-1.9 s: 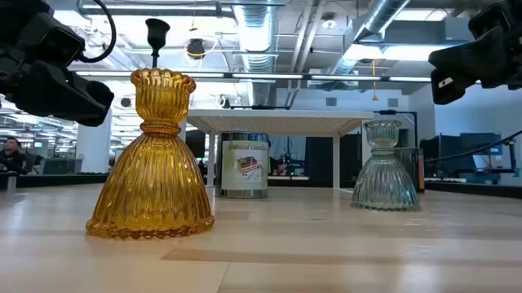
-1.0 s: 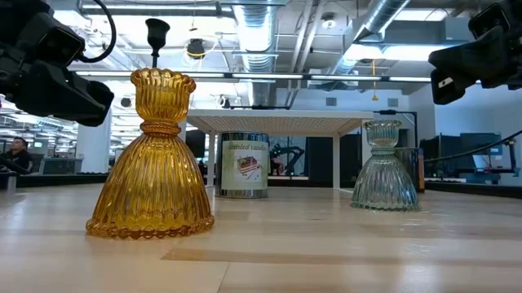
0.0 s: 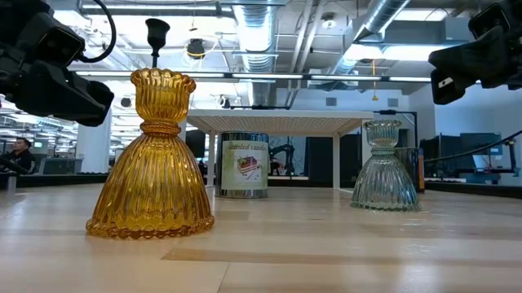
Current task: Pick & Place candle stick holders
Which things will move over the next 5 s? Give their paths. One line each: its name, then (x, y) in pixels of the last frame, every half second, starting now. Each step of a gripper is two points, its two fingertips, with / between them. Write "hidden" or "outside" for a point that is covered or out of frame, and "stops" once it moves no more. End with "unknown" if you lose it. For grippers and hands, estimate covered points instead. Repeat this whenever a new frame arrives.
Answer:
robot's left gripper: (105, 124)/(104, 124) (105, 124)/(104, 124) (105, 124)/(104, 124) (105, 122)/(105, 122) (109, 114)/(109, 114) (111, 110)/(111, 110) (114, 102)/(114, 102) (146, 128)/(146, 128) (153, 149)/(153, 149) (154, 142)/(154, 142) (149, 135)/(149, 135)

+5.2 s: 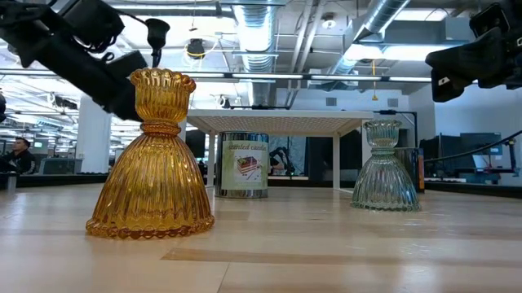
short black metal candlestick holder: hidden hidden hidden hidden hidden hidden (166, 112) (179, 67) (226, 65) (234, 72) (236, 73)
robot's left gripper: (156, 126)/(156, 126) (155, 122)/(160, 124) (159, 112)/(173, 113) (168, 117)/(181, 119) (171, 119)/(177, 120) (170, 126)/(171, 126) (174, 105)/(174, 105) (187, 46)/(187, 46) (237, 52)/(238, 52) (238, 70)/(239, 69) (241, 74)/(241, 74)

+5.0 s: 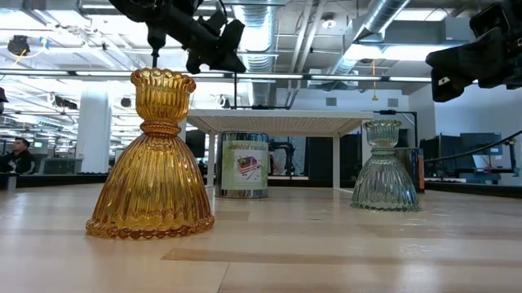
robot's left gripper: (241, 74)/(241, 74) (240, 75)/(242, 74) (240, 74)/(243, 73) (236, 65)/(243, 62) (231, 50)/(239, 46) (209, 44)/(216, 39) (189, 46)/(189, 46) (149, 72)/(149, 72) (141, 88)/(141, 88) (131, 117)/(131, 117) (136, 111)/(133, 110)

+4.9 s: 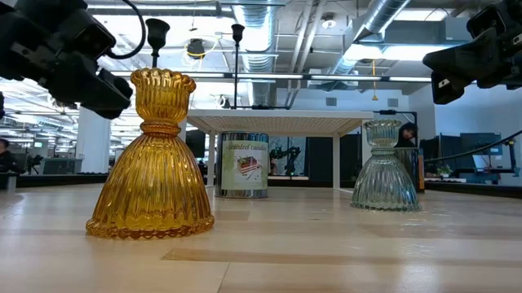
tall black metal candlestick holder: (153, 112) (153, 112) (153, 112) (153, 112) (155, 113) (188, 70) (216, 53) (230, 49) (234, 56) stops
robot's left gripper: (132, 113)/(130, 112) (152, 137)/(144, 135) (173, 131)/(164, 126) (170, 136)/(165, 133) (171, 131)/(171, 131) (207, 80)/(207, 80) (232, 50)/(232, 50) (243, 70)/(244, 70) (239, 77)/(240, 77) (241, 83)/(242, 82) (241, 83)/(242, 83)

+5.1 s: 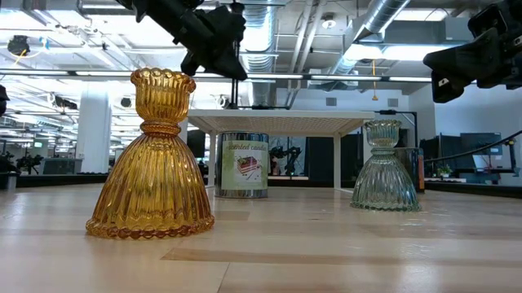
robot's left gripper: (241, 83)/(242, 82) (240, 83)/(243, 82) (235, 70)/(242, 65) (215, 58)/(220, 51) (210, 46)/(212, 41) (210, 44)/(210, 44) (193, 74)/(192, 73) (181, 86)/(181, 86) stops
robot's right gripper: (425, 60)/(425, 60) (425, 60)/(425, 60) (425, 60)/(425, 60) (425, 60)/(425, 60) (425, 60)/(425, 60) (425, 60)/(425, 60) (425, 60)/(425, 60) (425, 60)/(425, 60) (429, 65)/(429, 65) (423, 70)/(423, 70) (401, 65)/(401, 65)

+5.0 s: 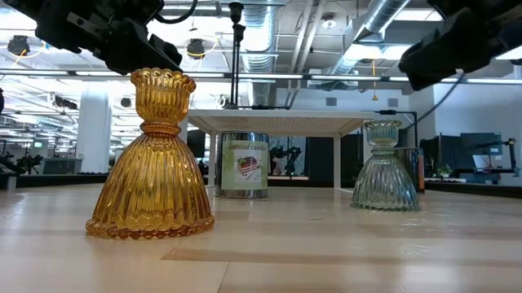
clear ribbed glass candlestick holder: (385, 167) (385, 167) (388, 158) (391, 149) (379, 124) (328, 74) (294, 72) (285, 90) (282, 96) (280, 101) (278, 101)
robot's right gripper: (399, 65)/(399, 65) (390, 94)/(385, 96) (397, 136)/(382, 137) (390, 120)/(388, 121) (378, 78)/(377, 78) (329, 28)/(329, 28) (300, 38)/(300, 38) (288, 68)/(288, 68) (276, 84)/(276, 84) stops

